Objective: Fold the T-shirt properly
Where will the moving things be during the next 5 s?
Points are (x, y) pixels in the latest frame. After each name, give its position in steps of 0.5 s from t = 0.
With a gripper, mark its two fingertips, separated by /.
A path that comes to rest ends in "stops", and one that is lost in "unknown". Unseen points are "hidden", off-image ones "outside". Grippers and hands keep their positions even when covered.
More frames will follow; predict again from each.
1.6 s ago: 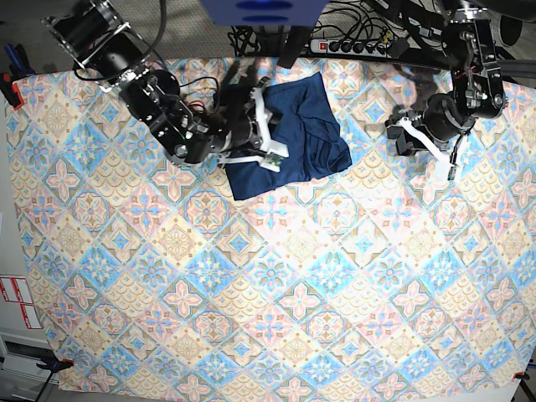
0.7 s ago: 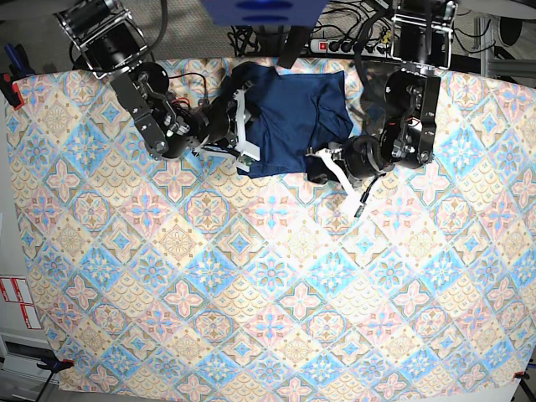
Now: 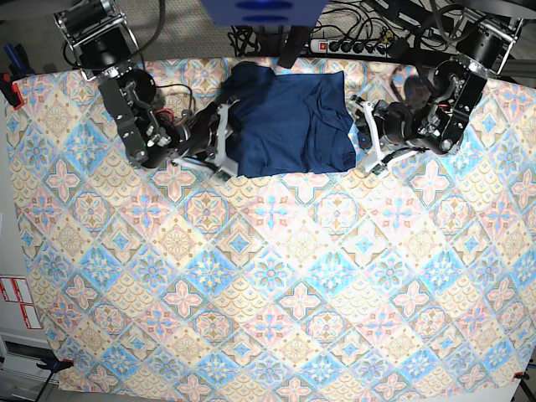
navy blue T-shirt: (289, 121) (288, 121) (288, 121) (288, 121) (289, 121) (285, 127) (278, 133) (272, 139) (270, 144) stops
robot's left gripper: (360, 119)/(360, 119) (343, 146)/(343, 146) (315, 117)/(315, 117) (349, 71)/(349, 71) (326, 81)/(326, 81) (328, 85)/(328, 85) (335, 116)/(335, 116) (330, 147)/(330, 147) (340, 174)/(339, 174) (430, 178)/(430, 178) (440, 170)/(440, 170)
robot's right gripper: (231, 117)/(224, 123) (226, 153)/(218, 159) (251, 172)/(243, 176) (250, 172)/(242, 176) (251, 173)/(243, 177) (268, 153)/(262, 158) (234, 141)/(227, 146) (197, 157)/(190, 162) (228, 126)/(221, 134) (312, 141)/(307, 151) (329, 139)/(327, 142)

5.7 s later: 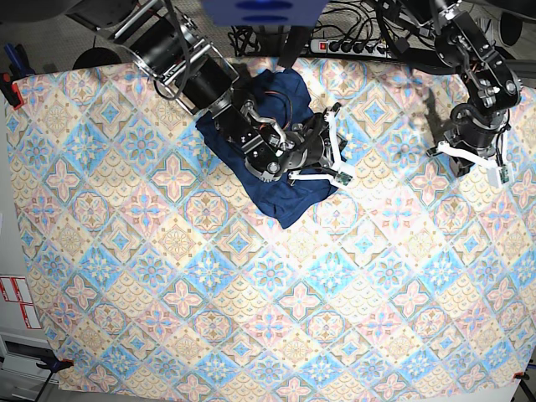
navy blue T-shirt: (271, 145) (250, 154) (235, 162) (230, 166) (224, 171) (219, 176) (191, 195) (175, 206) (164, 209) (161, 208) (159, 208)
robot's left gripper: (449, 169)/(449, 169) (449, 170)/(449, 170) (449, 170)/(449, 170) (443, 171)/(443, 171) (440, 172)/(440, 172) (440, 172)/(440, 172) (440, 172)/(440, 172) (440, 171)/(440, 171) (440, 171)/(440, 171) (432, 173)/(432, 173) (432, 165)/(432, 165)
robot's right gripper: (328, 135)/(327, 137) (290, 167)/(289, 168) (270, 196)/(268, 198) (282, 143)/(280, 145) (273, 118)/(271, 119) (243, 125)/(241, 126) (217, 150)/(215, 151) (191, 163)/(190, 164) (183, 157)/(181, 158) (184, 164)/(182, 166) (141, 159)/(139, 160)

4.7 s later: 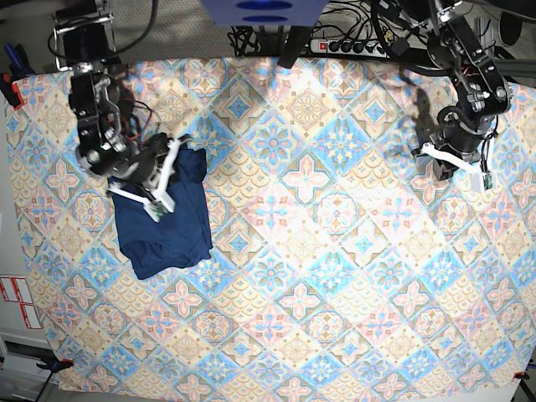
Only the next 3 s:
robot's left gripper: (432, 173)/(432, 173) (431, 147)/(431, 147) (427, 65)/(427, 65) outside outside outside (344, 14)/(344, 14)
robot's right gripper: (172, 169)/(170, 170) (123, 142)/(121, 142) (100, 62)/(98, 62) outside outside outside outside

